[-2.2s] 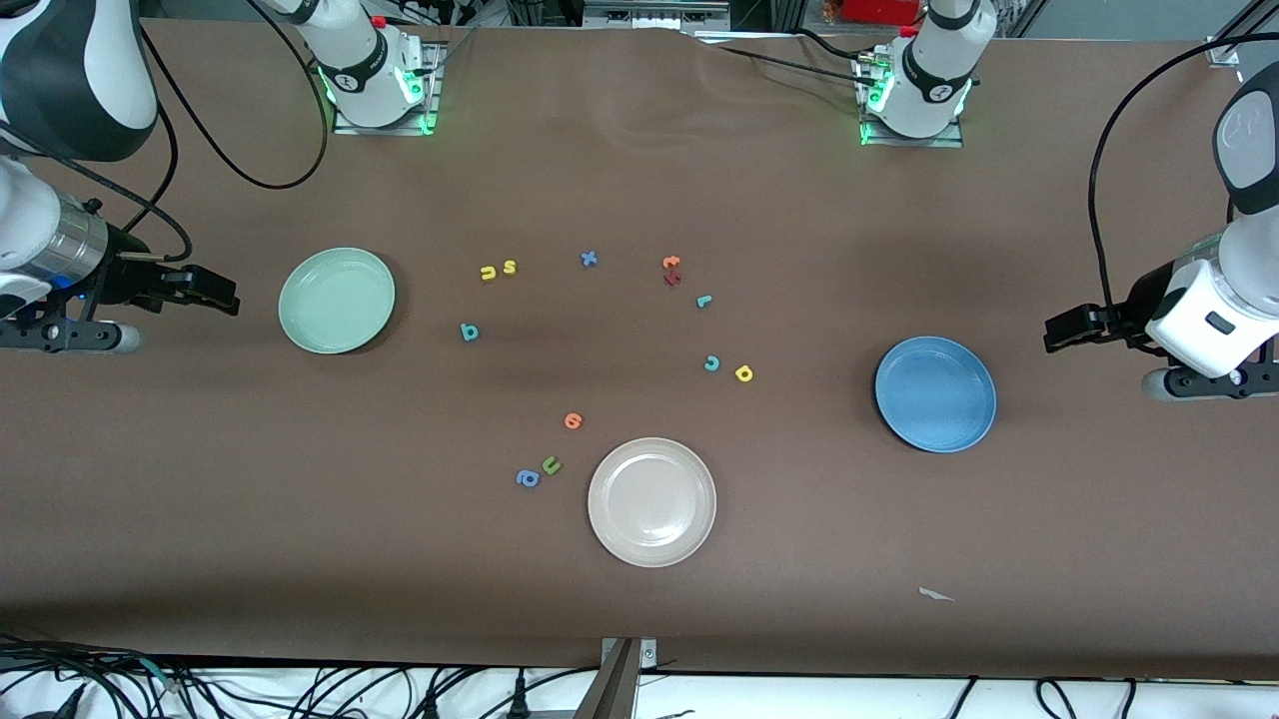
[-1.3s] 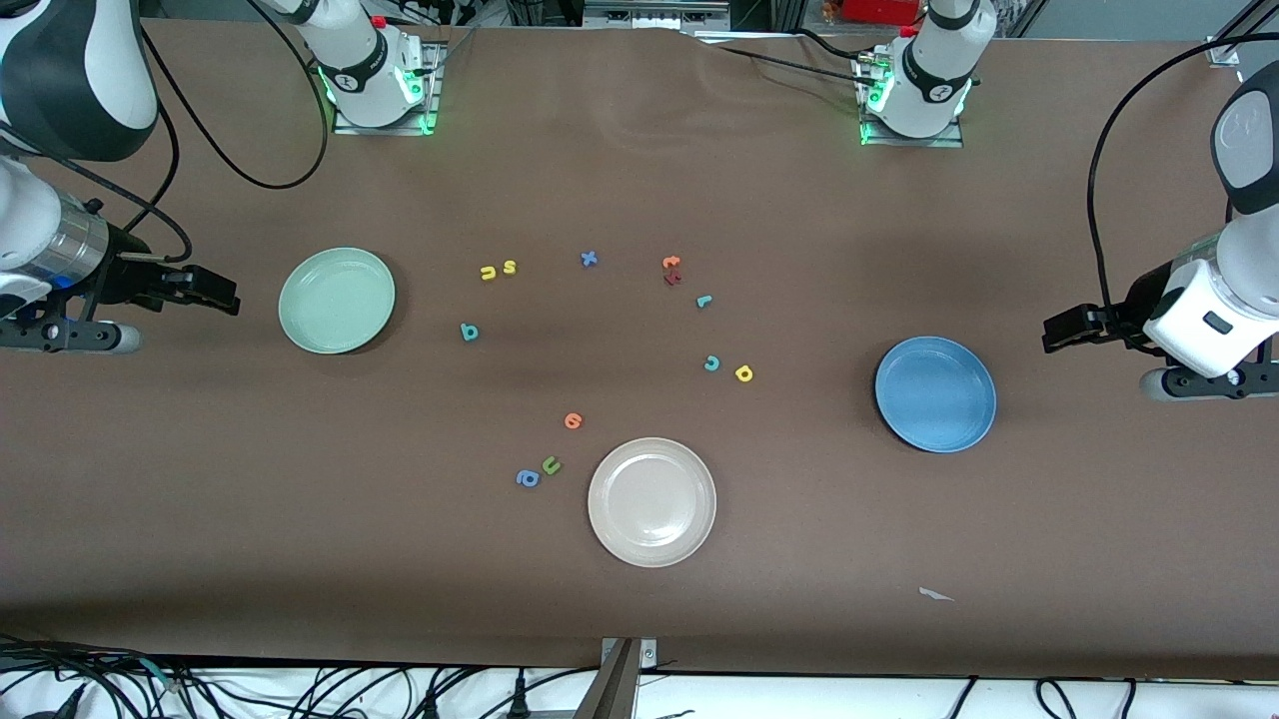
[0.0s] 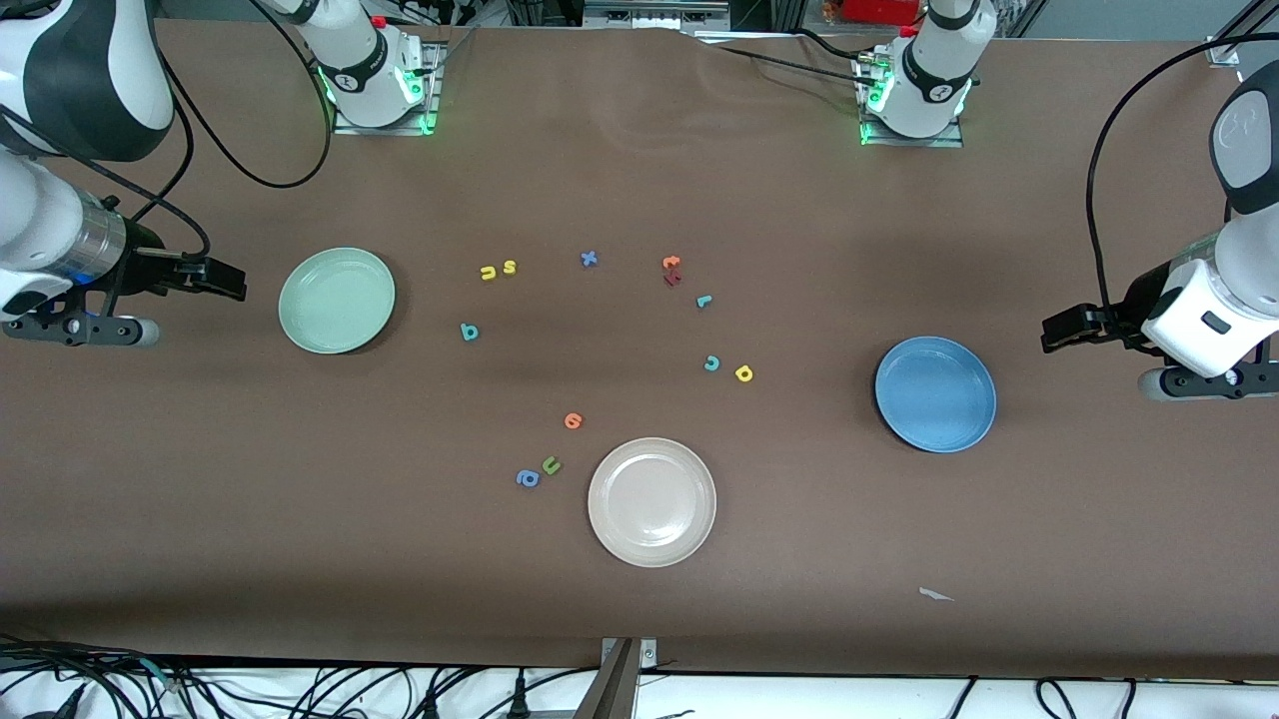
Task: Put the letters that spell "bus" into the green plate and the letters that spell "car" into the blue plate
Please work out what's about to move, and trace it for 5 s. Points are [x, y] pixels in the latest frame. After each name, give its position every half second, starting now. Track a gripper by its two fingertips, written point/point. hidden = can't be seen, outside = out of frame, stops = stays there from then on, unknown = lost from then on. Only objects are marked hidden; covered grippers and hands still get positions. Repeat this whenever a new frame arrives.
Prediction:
robot's left gripper: [1046, 344]/[1121, 341] [1046, 344]/[1121, 341] [1049, 345]/[1124, 341] [1049, 345]/[1124, 341] [1050, 345]/[1125, 341] [1051, 345]/[1126, 341] [1051, 345]/[1126, 341] [1049, 346]/[1124, 342] [1030, 343]/[1103, 340] [887, 354]/[949, 345] [771, 353]/[821, 333]
robot's right gripper: [170, 289]/[241, 294] [170, 289]/[241, 294] [170, 289]/[241, 294] [170, 289]/[240, 294] [170, 290]/[241, 294] [171, 290]/[241, 295] [180, 289]/[249, 296] [261, 280]/[327, 296] [348, 269]/[402, 295] [414, 266]/[458, 294] [452, 258]/[488, 286]

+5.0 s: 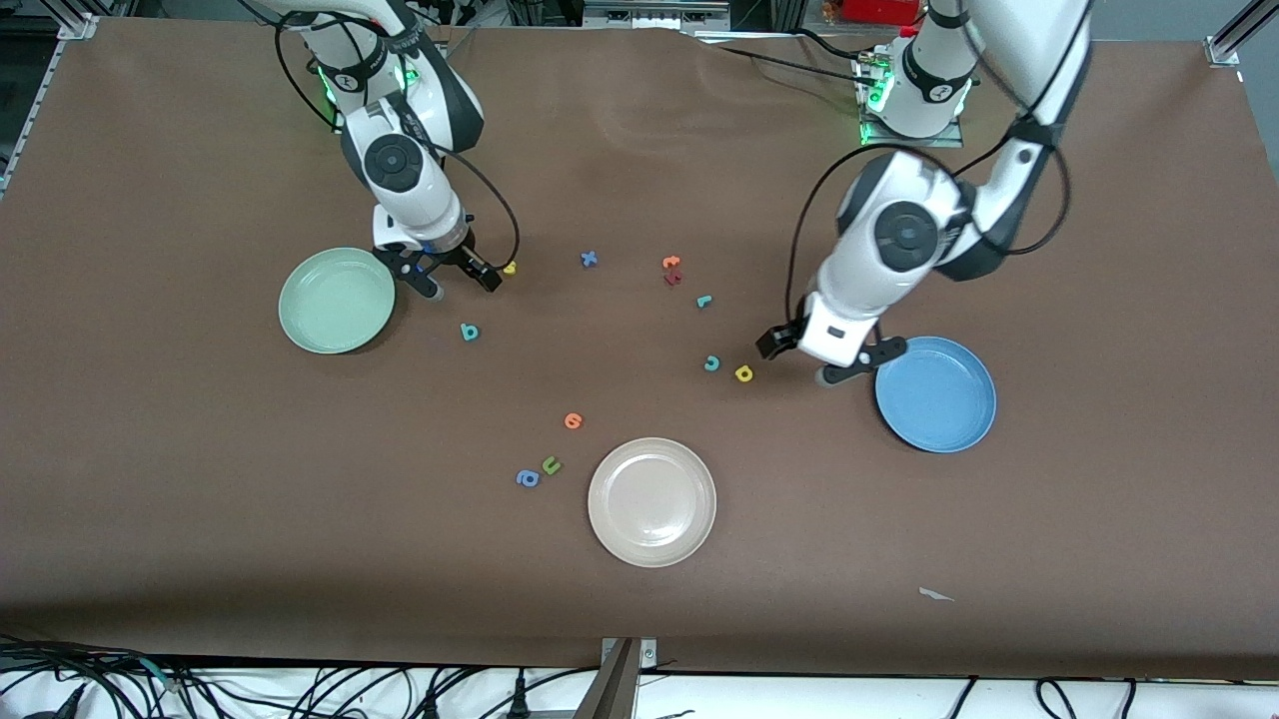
yellow letter u: hidden hidden hidden [488, 272] hidden hidden hidden hidden hidden [308, 300] [308, 300]
robot's left gripper: [768, 354]/[818, 334] [734, 379]/[775, 351] [732, 385]/[768, 358] [735, 379]/[757, 362] [734, 378]/[752, 363] [732, 377]/[748, 363] [734, 375]/[745, 366] [735, 380]/[746, 370] [773, 375]/[786, 367] [883, 377]/[900, 373] [907, 397]/[924, 396]
robot's right gripper: [453, 258]/[489, 286] [473, 257]/[506, 284] [486, 268]/[500, 280] [485, 267]/[496, 276] [404, 255]/[418, 264] [313, 275]/[328, 280] [295, 291]/[311, 294] [276, 291]/[320, 299] [327, 285]/[378, 303] [406, 294]/[453, 316] [440, 323]/[484, 341]

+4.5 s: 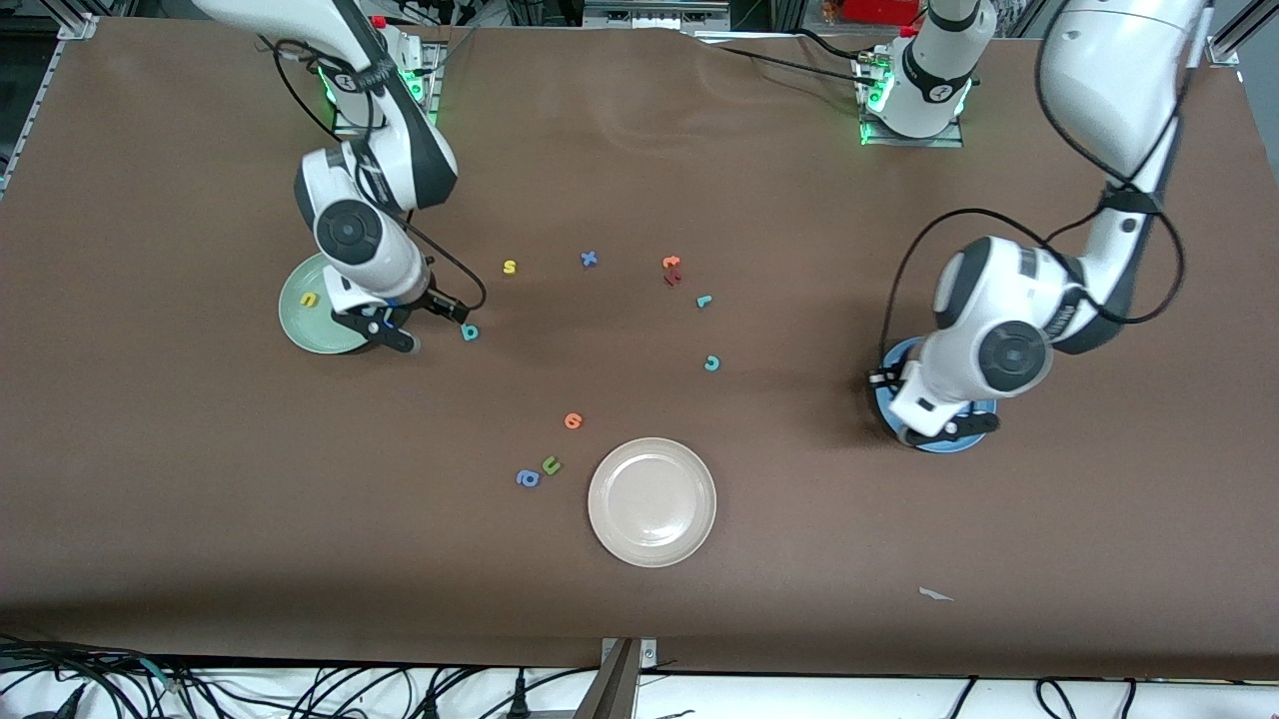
teal letter b: [470, 332] hidden hidden hidden hidden hidden hidden hidden hidden hidden [330, 288]
robot's left gripper: [884, 377]/[901, 374] [907, 397]/[924, 396] [905, 392]/[939, 390] [800, 367]/[851, 358] [713, 361]/[758, 341] [694, 367]/[735, 345] [699, 366]/[728, 350] [703, 365]/[724, 354] [706, 364]/[721, 355] [708, 363]/[721, 356] [750, 374]/[764, 367]
robot's right gripper: [406, 295]/[453, 316] [441, 323]/[484, 341] [453, 328]/[485, 340] [462, 332]/[481, 339] [463, 330]/[477, 336] [412, 313]/[428, 317] [318, 300]/[334, 302] [318, 289]/[336, 291] [307, 282]/[357, 291] [397, 260]/[446, 278] [466, 257]/[509, 278]

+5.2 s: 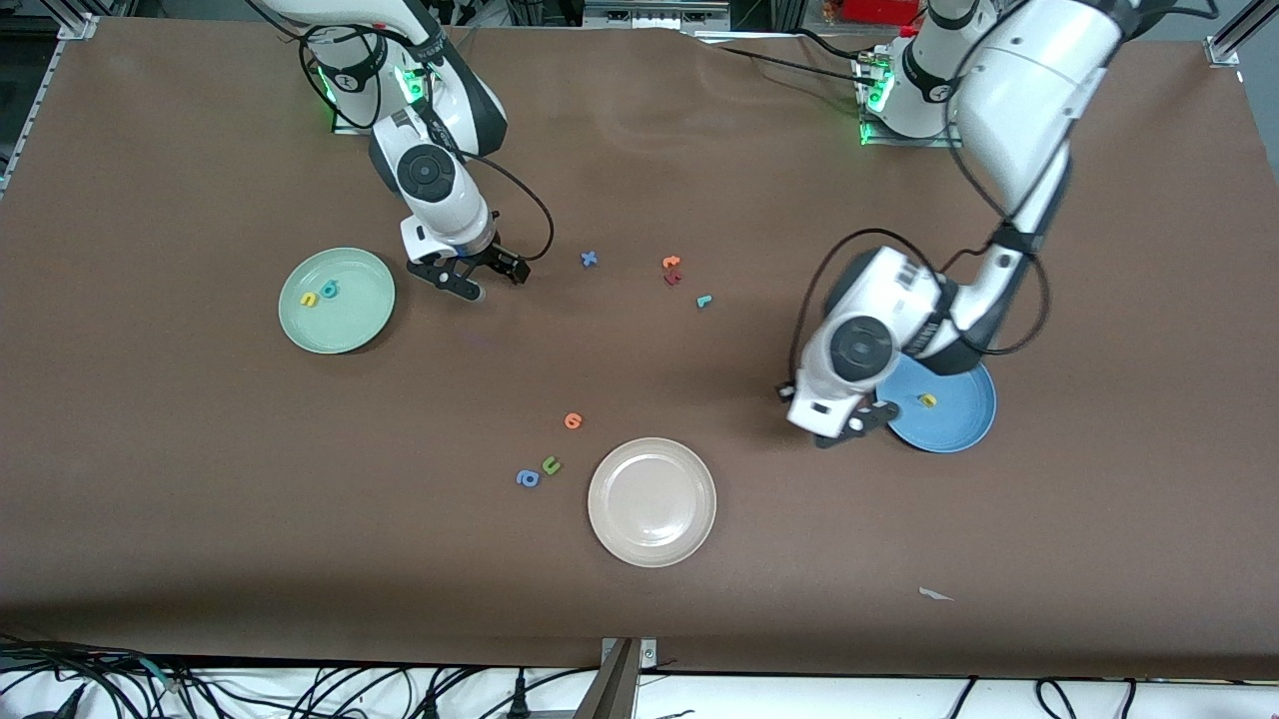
yellow letter s: hidden [510, 266] [510, 266] hidden hidden hidden hidden [360, 282] stops
robot's left gripper: [802, 386]/[817, 380] [900, 394]/[917, 391] [892, 385]/[935, 381] [777, 369]/[827, 351] [711, 337]/[753, 312] [682, 312]/[723, 289] [689, 308]/[722, 291] [694, 306]/[716, 294] [696, 305]/[713, 296] [698, 304]/[711, 296] [718, 323]/[731, 315]
robot's right gripper: [473, 260]/[515, 279] [489, 260]/[529, 276] [500, 266]/[521, 274] [501, 267]/[512, 271] [406, 261]/[419, 265] [344, 273]/[357, 275] [345, 281]/[366, 283] [273, 264]/[328, 271] [187, 263]/[254, 271] [155, 263]/[228, 271] [141, 267]/[218, 274]

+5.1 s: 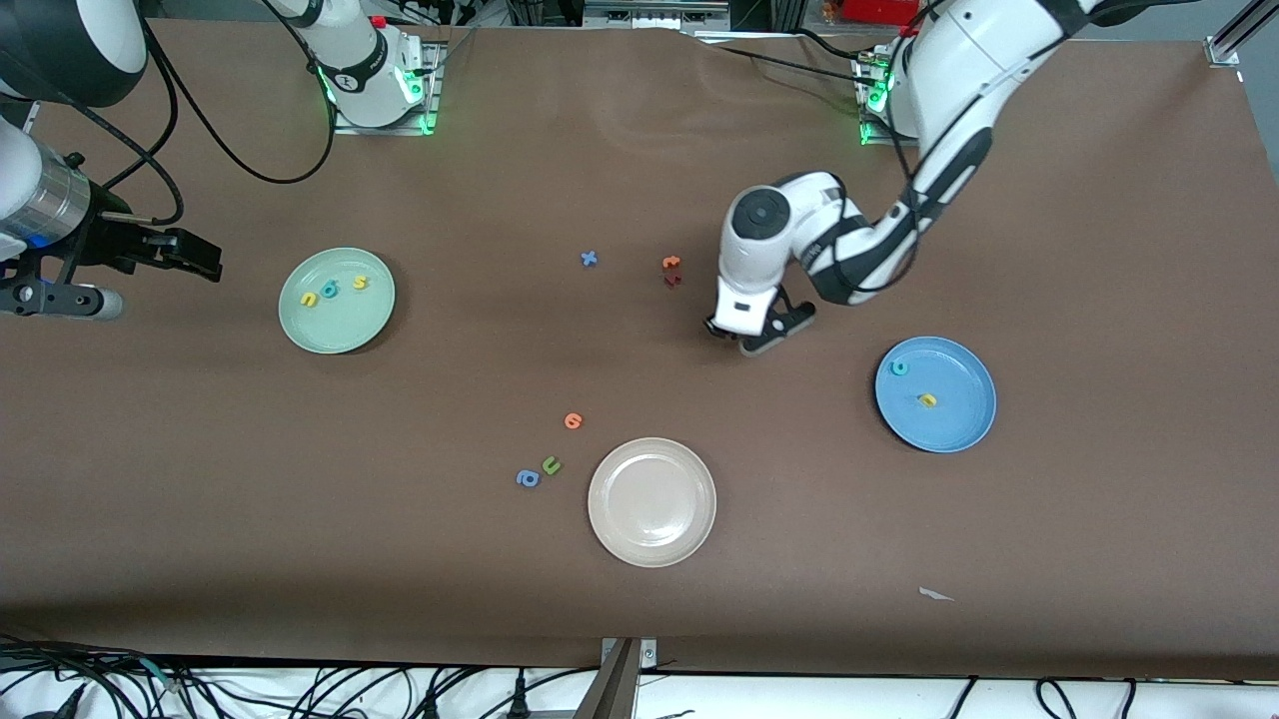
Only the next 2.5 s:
robot's left gripper: [730, 332]/[744, 324] [839, 369]/[856, 362] [918, 377]/[937, 376] [919, 385]/[972, 389] [944, 391]/[1004, 388] [1005, 352]/[1072, 337]

